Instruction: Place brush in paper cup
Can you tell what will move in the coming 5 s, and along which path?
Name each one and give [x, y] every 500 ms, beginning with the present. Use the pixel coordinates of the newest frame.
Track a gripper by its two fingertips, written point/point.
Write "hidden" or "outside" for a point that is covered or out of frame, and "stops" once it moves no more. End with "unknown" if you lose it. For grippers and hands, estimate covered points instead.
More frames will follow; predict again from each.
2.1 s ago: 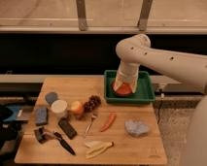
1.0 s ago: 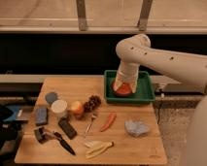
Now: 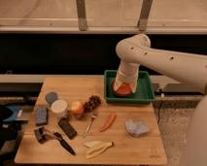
robot's right gripper: [117, 89]/[136, 91] [117, 89]/[137, 91] [100, 93]/[119, 91] [74, 102]/[94, 96] [70, 104]/[90, 97] [62, 110]/[81, 102] [44, 125]/[64, 114] [44, 126]/[64, 115] [35, 141]/[54, 128] [39, 141]/[57, 129] [42, 140]/[59, 129]

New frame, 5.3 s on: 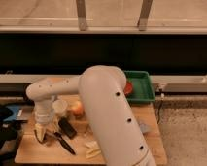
black-handled brush: [54, 140] [54, 141] [54, 141] [52, 141] [50, 139] [48, 135] [51, 125] [56, 117] [59, 113] [59, 111] [57, 108]
robot's right gripper: [42, 140]/[59, 129] [45, 143]/[62, 133] [49, 142]/[61, 134] [54, 139]/[56, 138] [55, 138]/[56, 137] [54, 129]/[55, 128] [54, 121]/[55, 121] [63, 110]/[64, 110] [65, 110]/[66, 109] [65, 107]/[66, 107] [65, 104]/[66, 103]

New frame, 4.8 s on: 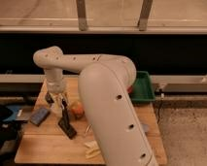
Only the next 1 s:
black-handled brush: [58, 109] [56, 106] [55, 106]
robot's right gripper: [65, 105]/[66, 104] [60, 104]/[65, 102] [54, 108]/[70, 100]

